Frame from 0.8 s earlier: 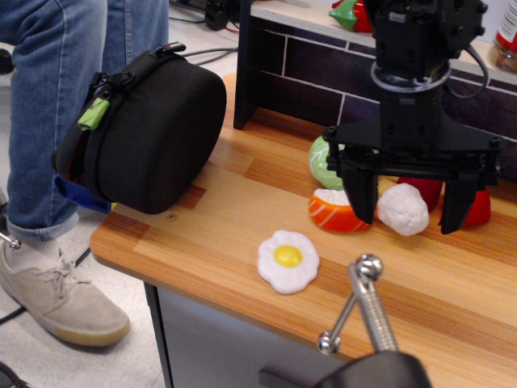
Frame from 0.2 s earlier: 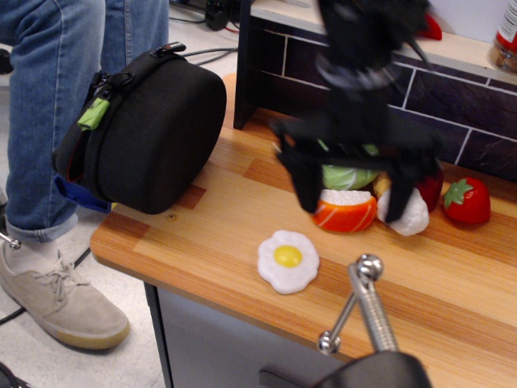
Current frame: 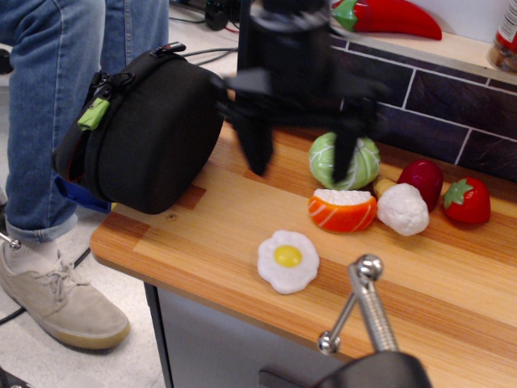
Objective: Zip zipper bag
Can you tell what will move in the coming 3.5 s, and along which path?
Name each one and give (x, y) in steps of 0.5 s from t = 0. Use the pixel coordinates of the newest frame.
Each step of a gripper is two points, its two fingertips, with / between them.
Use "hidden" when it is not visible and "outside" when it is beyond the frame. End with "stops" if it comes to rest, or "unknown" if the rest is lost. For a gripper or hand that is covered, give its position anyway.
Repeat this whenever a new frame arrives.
black zippered case: (143, 129) (143, 129) (143, 129) (143, 129) (142, 130) (140, 133) (137, 137) (139, 138)
green zipper pull tab: (94, 114) (94, 114) (94, 114) (93, 115) (90, 119) (80, 128) (64, 142) (43, 217)
black robot gripper: (259, 174)/(339, 181) (136, 112)/(211, 123) (64, 83)/(130, 98) (69, 105)/(122, 119) (72, 123)/(108, 135) (69, 134)/(86, 142) (55, 147)/(69, 155) (35, 222)/(49, 230)

